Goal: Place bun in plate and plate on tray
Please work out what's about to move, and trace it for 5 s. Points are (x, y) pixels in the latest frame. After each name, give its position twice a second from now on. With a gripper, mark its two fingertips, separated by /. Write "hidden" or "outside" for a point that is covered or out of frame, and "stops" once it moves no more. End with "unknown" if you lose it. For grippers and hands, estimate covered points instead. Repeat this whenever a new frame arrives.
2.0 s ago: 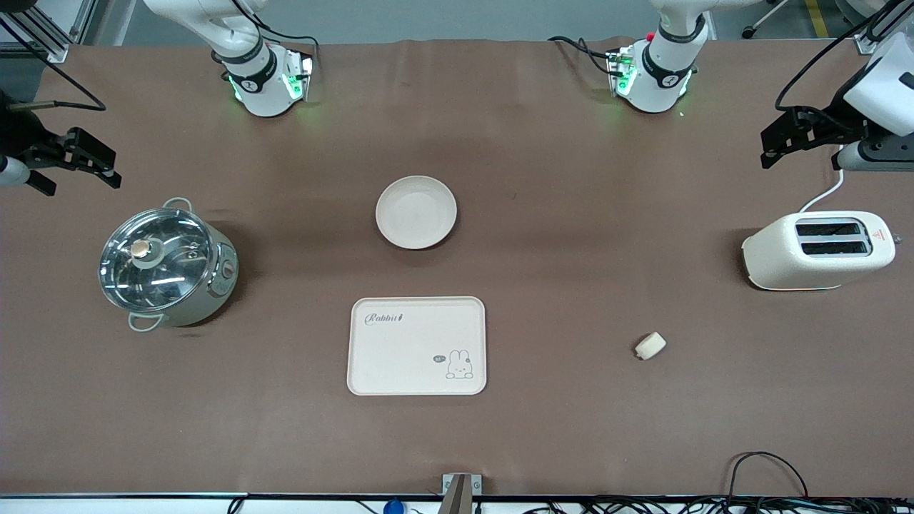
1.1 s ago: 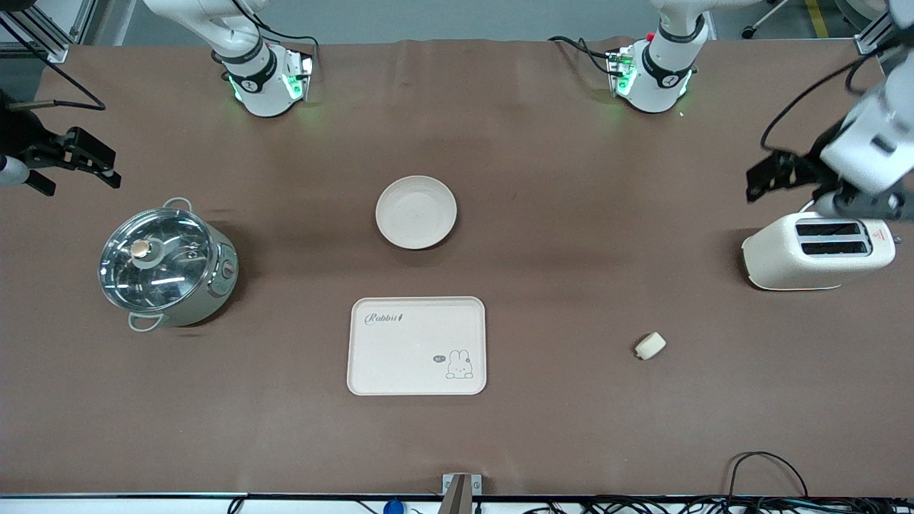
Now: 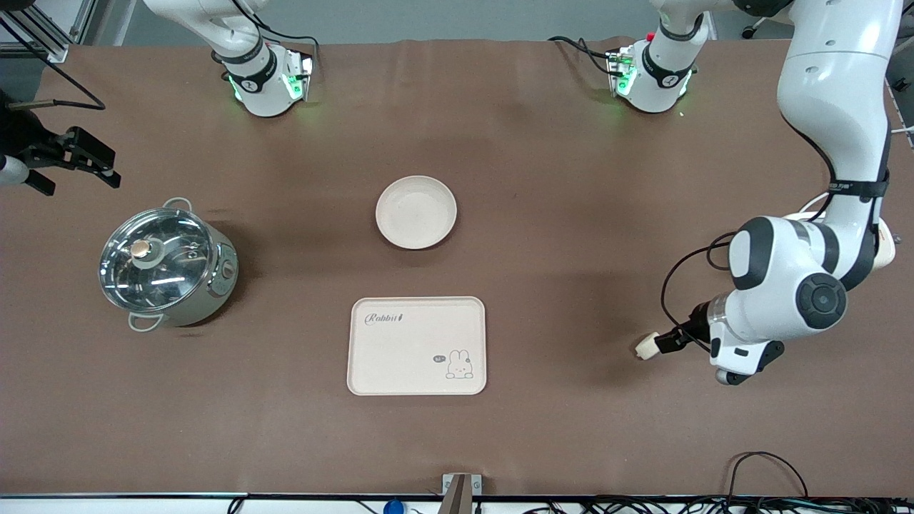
small white bun: (650, 346) (650, 346) (650, 346) (649, 345) (631, 339) (558, 304) hidden hidden hidden hidden (423, 190)
robot's left gripper: (660, 342)/(692, 321) (649, 351)/(673, 330) (642, 353)/(662, 334) (646, 349)/(653, 342) (632, 343)/(637, 339) (547, 300)/(553, 296) (468, 245)/(475, 241) (419, 199)/(427, 195) (414, 187)/(423, 183) (407, 194)/(428, 184) (419, 237)/(454, 219)

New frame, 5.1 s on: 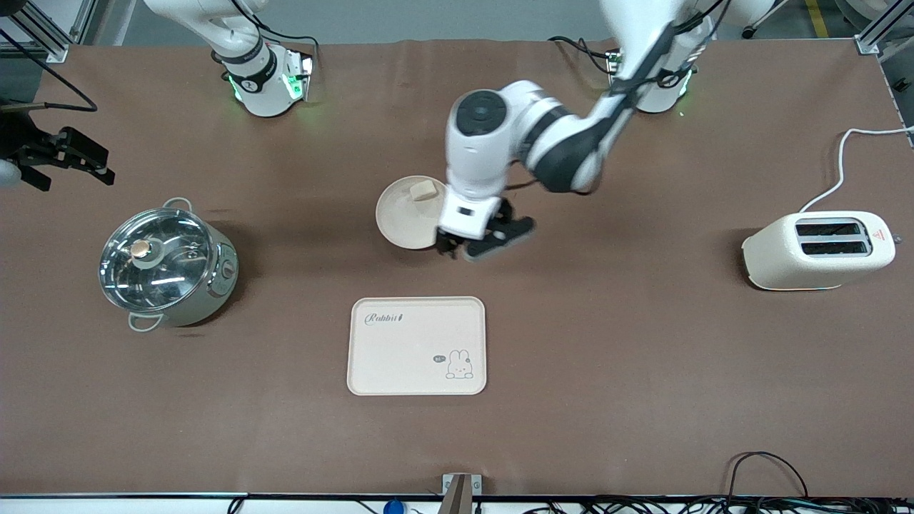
small white bun: (423, 190) (423, 190) (423, 190) (423, 190) (423, 190) (423, 190) (423, 190) (423, 190) (423, 189) (437, 191) (450, 217)
round cream plate: (416, 211) (416, 211) (416, 211) (416, 211) (416, 211) (416, 211) (416, 211) (416, 211) (419, 212) (432, 214) (440, 240)
robot's left gripper: (449, 253)/(487, 235) (600, 269)/(651, 254) (734, 224)/(798, 215) (802, 181)/(866, 177) (795, 167)/(859, 163) (793, 167)/(856, 163) (795, 167)/(858, 163) (795, 168)/(858, 163) (795, 168)/(859, 163) (794, 168)/(857, 163) (785, 167)/(848, 164)
robot's right gripper: (51, 185)/(110, 180) (98, 183)/(152, 171) (209, 219)/(258, 209) (298, 231)/(340, 224) (337, 225)/(374, 217) (358, 225)/(392, 218) (364, 221)/(388, 216) (371, 220)/(385, 217) (379, 219)/(381, 219) (390, 219)/(392, 218) (404, 229)/(406, 229)

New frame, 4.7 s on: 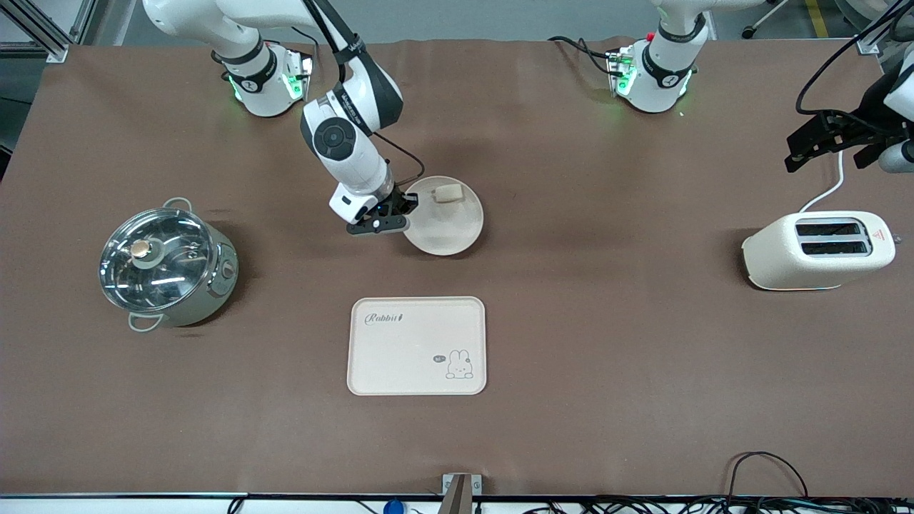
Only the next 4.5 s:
small white bun: (448, 193) (451, 237) (448, 285) (442, 310) (438, 318) stops
round cream plate: (441, 216) (439, 261) (433, 309) (426, 334) (424, 344) stops
robot's right gripper: (399, 218)/(401, 218) (395, 251)/(397, 251) (392, 307)/(394, 307) (381, 328)/(383, 329) (381, 334)/(383, 334) (373, 338)/(396, 344) (346, 320)/(379, 330) (232, 263)/(272, 271) (136, 210)/(189, 211) (35, 168)/(94, 167)

